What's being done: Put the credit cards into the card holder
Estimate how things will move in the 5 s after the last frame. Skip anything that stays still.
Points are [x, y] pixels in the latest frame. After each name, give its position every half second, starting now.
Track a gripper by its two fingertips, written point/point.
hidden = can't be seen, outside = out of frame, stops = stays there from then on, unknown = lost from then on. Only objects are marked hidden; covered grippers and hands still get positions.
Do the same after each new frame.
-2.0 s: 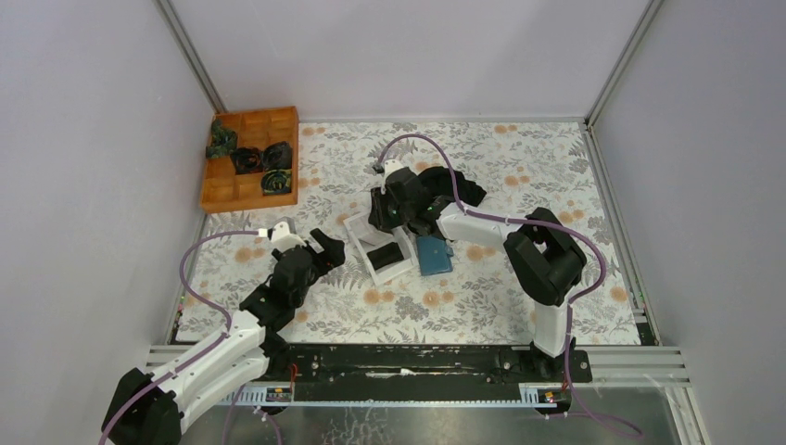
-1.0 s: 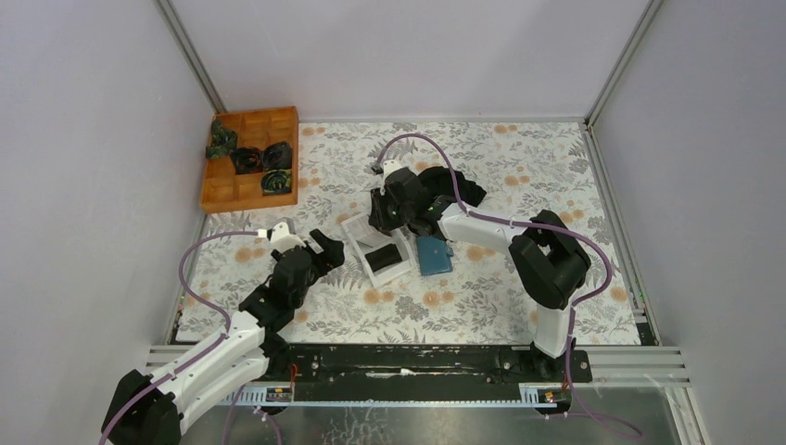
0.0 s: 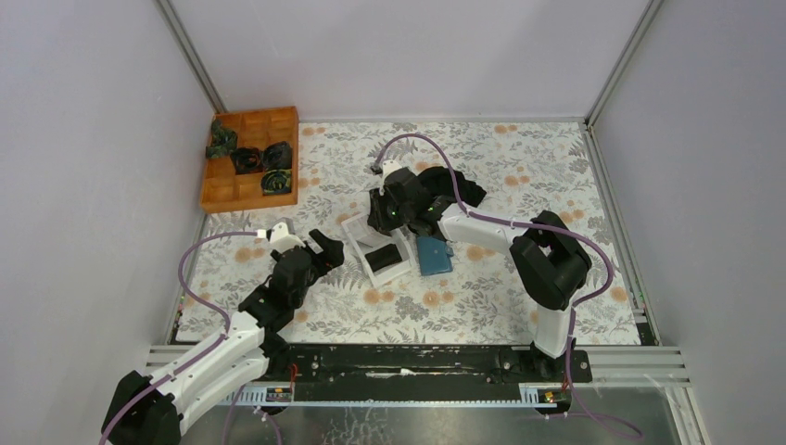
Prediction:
black credit card: hidden hidden [379, 227] [377, 226] [380, 222] [403, 219] [442, 229] [467, 251] [469, 258] [465, 260] [462, 251]
robot's left gripper: [316, 253]/[341, 242] [316, 253]/[341, 242] [316, 254]/[341, 243] [316, 254]/[340, 242] [315, 254]/[340, 242] [321, 236]/[347, 228] [385, 249]/[412, 255] [414, 266]/[434, 273] [415, 261]/[438, 266] stops
robot's right gripper: [369, 222]/[374, 220] [367, 223]/[373, 221] [367, 223]/[373, 221] [367, 220]/[369, 219] [376, 217]/[376, 217] [396, 208]/[396, 208] [456, 222]/[456, 222] [476, 245]/[476, 245] [470, 249]/[470, 249] [467, 252]/[467, 252] [474, 242]/[474, 242]

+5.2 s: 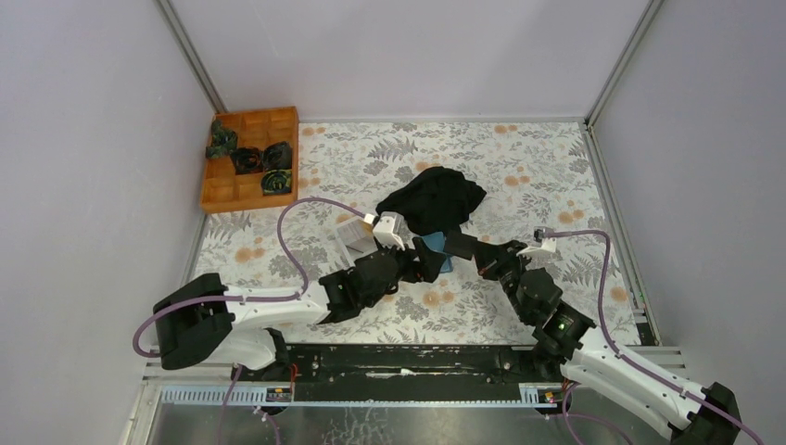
black credit card: [461, 245] [453, 239] [448, 235] [446, 234] [443, 232] [443, 240] [446, 251] [441, 272] [438, 282] [438, 281] [438, 274]
robot's left gripper: [420, 252]/[445, 255] [426, 249]/[450, 252] [422, 236]/[441, 235] [429, 231]/[442, 232] [435, 231]/[438, 232] [426, 228]/[426, 228] [440, 245]/[440, 245] [436, 270]/[436, 270] [434, 272]/[434, 272] [435, 272]/[435, 272] [422, 234]/[430, 239]
robot's right gripper: [473, 241]/[473, 241] [468, 235]/[468, 235] [463, 232]/[463, 232] [460, 233]/[460, 233] [461, 231]/[461, 231] [460, 237]/[465, 237] [461, 232]/[476, 228] [451, 261]/[466, 252] [443, 276]/[453, 269] [439, 280]/[440, 279] [441, 278]/[441, 278]

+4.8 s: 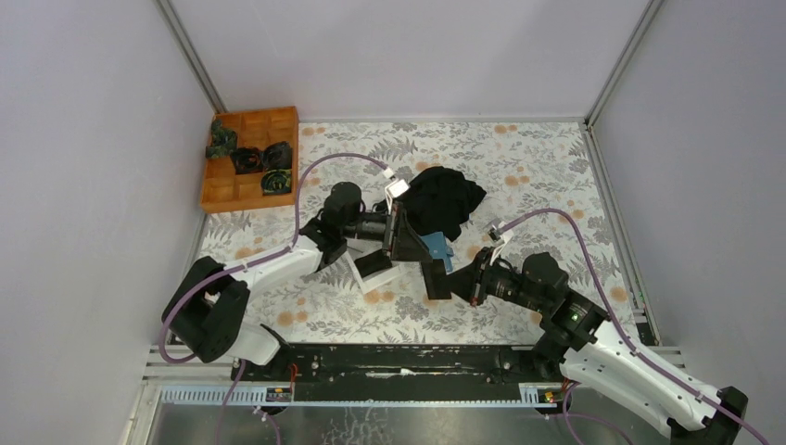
black credit card: [436, 279] [441, 264] [447, 250] [448, 243] [450, 244] [452, 247] [453, 249] stops
robot's left gripper: [430, 247]/[433, 254] [418, 233]/[430, 236] [420, 253]/[434, 255] [418, 252]/[434, 253] stops
robot's right gripper: [438, 280]/[438, 280] [447, 262]/[447, 262] [445, 248]/[445, 248] [446, 242]/[446, 242] [448, 245]/[448, 245] [456, 248]/[456, 248] [456, 252]/[456, 252] [451, 250]/[451, 250] [452, 251]/[452, 251] [451, 252]/[451, 252] [445, 253]/[445, 253]

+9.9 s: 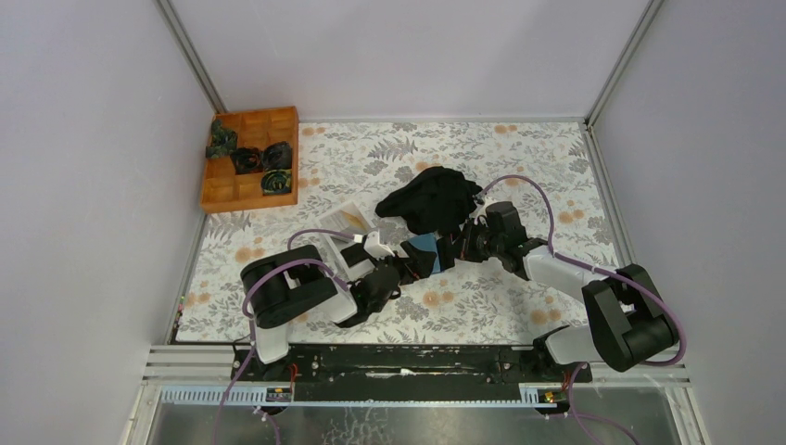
black credit card: [446, 253] [445, 253] [442, 254] [441, 252] [437, 252] [430, 256] [432, 259] stops
robot's left gripper: [410, 257]/[433, 251] [410, 257]/[433, 251] [411, 257]/[434, 251] [416, 259]/[438, 255] [431, 262]/[451, 262] [432, 266]/[451, 267] [427, 270]/[448, 270] [416, 273]/[441, 273] [397, 274]/[426, 274] [400, 272]/[430, 276] [390, 276]/[418, 279]
robot's right gripper: [448, 252]/[448, 252] [446, 253]/[446, 253] [440, 257]/[440, 257] [438, 252]/[438, 252] [437, 254]/[437, 254] [432, 258]/[432, 258] [435, 261]/[435, 261] stops

